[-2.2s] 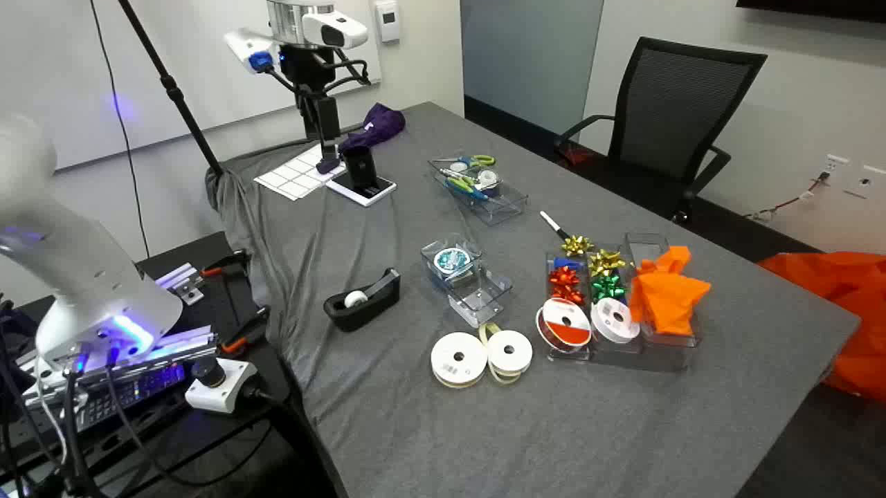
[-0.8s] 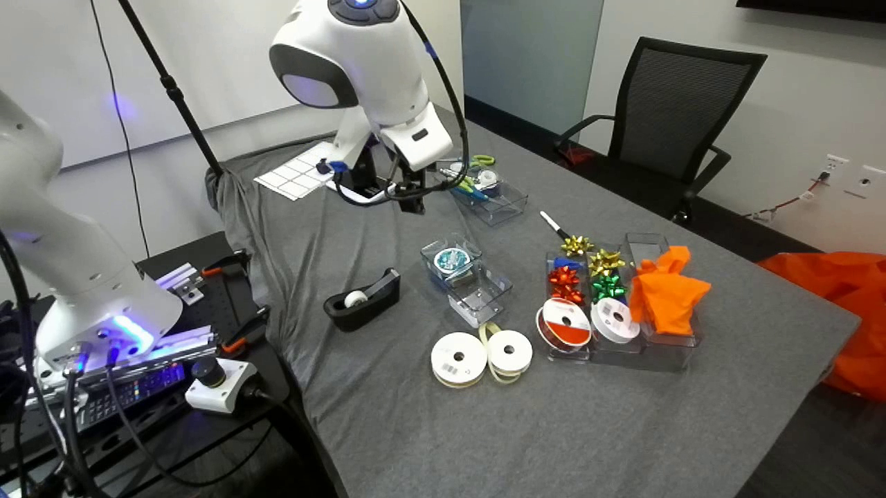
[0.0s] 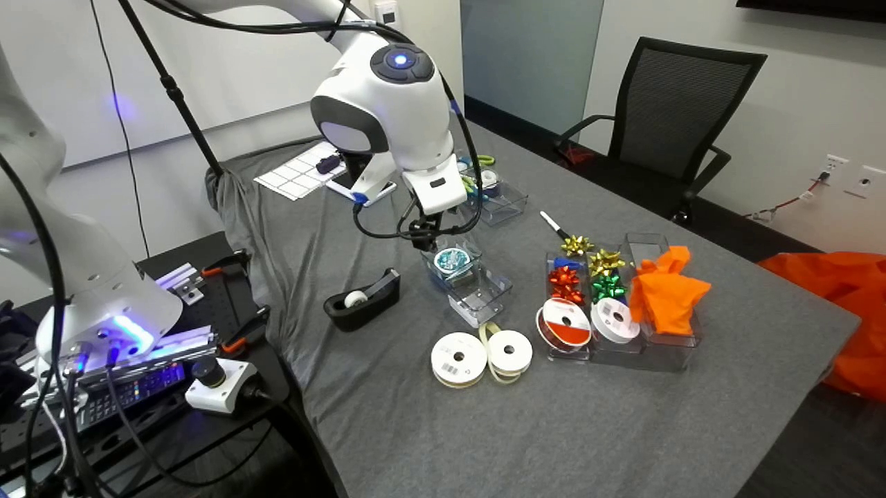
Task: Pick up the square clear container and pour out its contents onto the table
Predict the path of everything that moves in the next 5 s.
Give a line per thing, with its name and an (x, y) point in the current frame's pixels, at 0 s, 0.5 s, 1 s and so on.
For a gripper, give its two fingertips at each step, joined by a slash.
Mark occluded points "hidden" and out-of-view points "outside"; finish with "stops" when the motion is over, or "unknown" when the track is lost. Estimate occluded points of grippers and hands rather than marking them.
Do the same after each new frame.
square clear container: (453, 263) (453, 263) (453, 263) (453, 263) (452, 261) (451, 260) (447, 257) (417, 244) (385, 229) (361, 218) (360, 216)
teal ribbon spool: (451, 261) (451, 261) (451, 261) (451, 261) (450, 260) (449, 259) (446, 255) (418, 241) (388, 228) (363, 219) (361, 221)
gripper: (433, 251)/(451, 216) (425, 260)/(450, 228) (420, 273)/(452, 248) (431, 280)/(452, 266) (443, 284)/(446, 282) (444, 284)/(446, 283) (433, 276)/(435, 275) (414, 259)/(416, 258) (375, 243)/(377, 242) (345, 227)/(347, 227) (345, 223)/(347, 223)

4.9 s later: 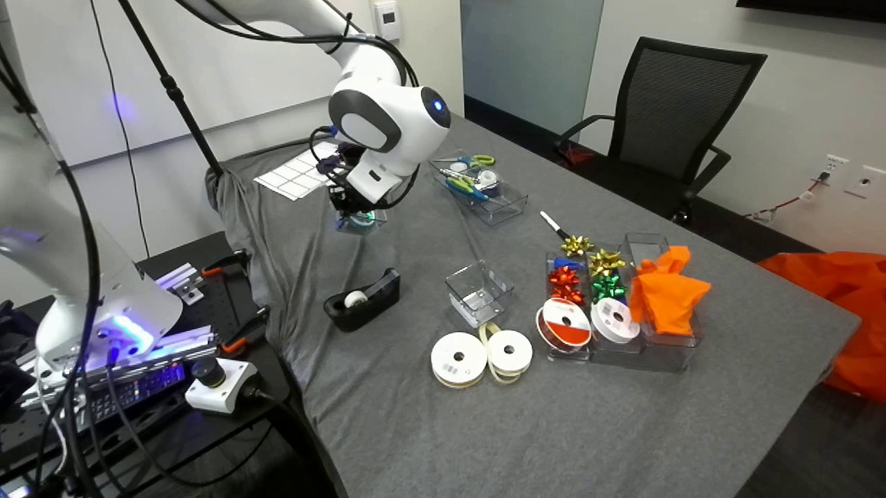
square clear container: (360, 212) (358, 226) (352, 214) (369, 222) (369, 220) (364, 210) (364, 198) (366, 194) (362, 194) (349, 197) (330, 187)
teal ribbon spool: (361, 216) (358, 232) (354, 224) (369, 232) (370, 230) (367, 225) hidden hidden hidden hidden (408, 239)
gripper: (341, 219)/(343, 219) (338, 230)/(340, 230) (338, 219)/(340, 220) (357, 227)/(358, 228) (358, 227)/(360, 228) (349, 216)/(351, 217) (352, 206)/(353, 207) (356, 201)/(357, 202) (352, 202)/(353, 203) (336, 208)/(337, 209) (317, 202)/(319, 203)

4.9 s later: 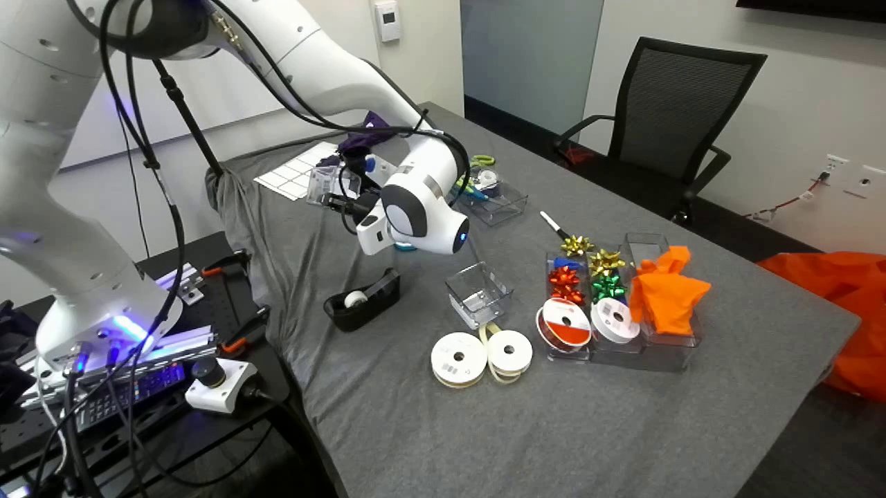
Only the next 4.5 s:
square clear container: (331, 185) (322, 200) (317, 219) (319, 206) (321, 194) (333, 188) (363, 190) (364, 205) (366, 212) (367, 217)
gripper: (318, 201)/(320, 202) (310, 213)/(312, 213) (305, 235)/(307, 235) (305, 231)/(307, 230) (307, 211)/(308, 210) (320, 205)/(321, 204) (346, 204)/(348, 204) (345, 220)/(347, 219) (345, 223)/(349, 222) (342, 217)/(364, 212)

